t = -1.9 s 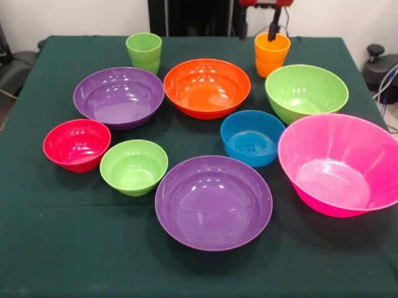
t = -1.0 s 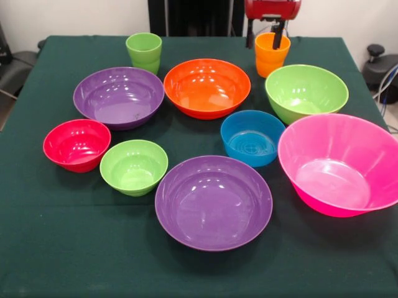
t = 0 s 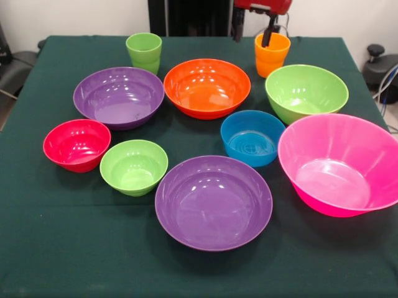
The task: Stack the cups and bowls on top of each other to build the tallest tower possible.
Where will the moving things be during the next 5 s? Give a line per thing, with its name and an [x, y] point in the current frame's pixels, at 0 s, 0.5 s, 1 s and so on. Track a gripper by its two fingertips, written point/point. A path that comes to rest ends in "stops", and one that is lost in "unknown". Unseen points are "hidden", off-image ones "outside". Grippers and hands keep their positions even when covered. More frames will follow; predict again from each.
robot gripper: [236, 41]/[264, 47] [226, 50]/[254, 55] [239, 53]/[268, 58] [256, 55]/[284, 59] [242, 48]/[270, 55] [234, 40]/[260, 50] [230, 38]/[254, 49] [217, 46]/[239, 59] [207, 58]/[228, 72] [208, 63]/[228, 77] [210, 63]/[231, 77]

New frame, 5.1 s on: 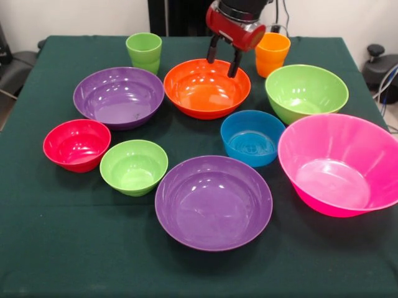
robot gripper: [210, 63]/[231, 77] [211, 63]/[233, 76] [213, 66]/[235, 79] [211, 69]/[235, 83] [205, 80]/[231, 92] [218, 83]/[245, 94] [232, 82]/[262, 92] [255, 77]/[287, 86] [289, 70]/[324, 79] [312, 72]/[349, 82] [309, 74]/[345, 85]

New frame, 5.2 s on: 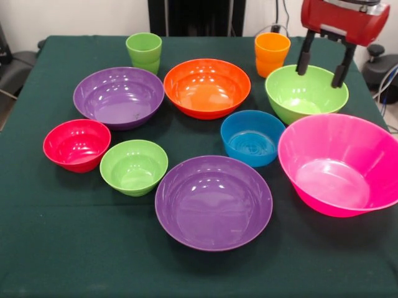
blue bowl: [253, 138] [253, 138] [253, 138] [253, 138] [253, 138] [253, 138] [253, 138] [253, 138] [253, 138] [254, 135] [262, 130]
robot gripper: [300, 74]/[336, 87] [295, 76]/[325, 93] [285, 86]/[310, 104] [272, 97]/[295, 116] [270, 110]/[292, 130] [274, 117]/[297, 137] [280, 121]/[303, 141] [280, 124]/[303, 144] [279, 128]/[301, 147] [280, 132]/[303, 152] [286, 136]/[308, 158]

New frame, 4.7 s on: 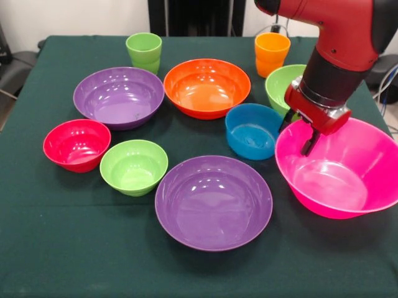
large pink bowl: [340, 166] [342, 169] [343, 169] [344, 170] [356, 174] [365, 178] [364, 177] [367, 174] [372, 159] [369, 140] [354, 126]
blue bowl: [256, 132] [266, 129] [270, 127] [271, 129] [285, 138] stops
large green bowl: [307, 95] [310, 94] [311, 93] [312, 93] [317, 92] [317, 92] [317, 92] [317, 92] [317, 92] [317, 92] [313, 89]
robot gripper: [281, 133]/[304, 155] [289, 137]/[311, 159] [293, 139]/[314, 161] [295, 141]/[316, 161] [315, 138]/[326, 151] [322, 136]/[333, 147] [322, 137]/[333, 148] [326, 132]/[337, 143] [331, 121]/[342, 129] [325, 109]/[336, 114] [312, 94]/[321, 101]

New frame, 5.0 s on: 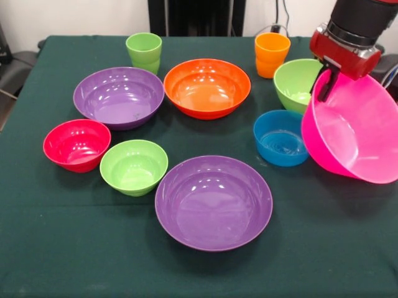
large pink bowl: [354, 126] [356, 121] [366, 117] [376, 112] [382, 102] [390, 84] [390, 78] [372, 85] [352, 89] [344, 91] [348, 92]
robot gripper: [312, 94]/[321, 101] [313, 92]/[323, 97] [324, 89]/[335, 95] [335, 87]/[346, 90] [342, 78]/[354, 80] [351, 60]/[365, 61] [351, 54]/[365, 55] [327, 60]/[340, 64] [302, 64]/[314, 68] [294, 66]/[305, 71] [298, 68]/[309, 73]

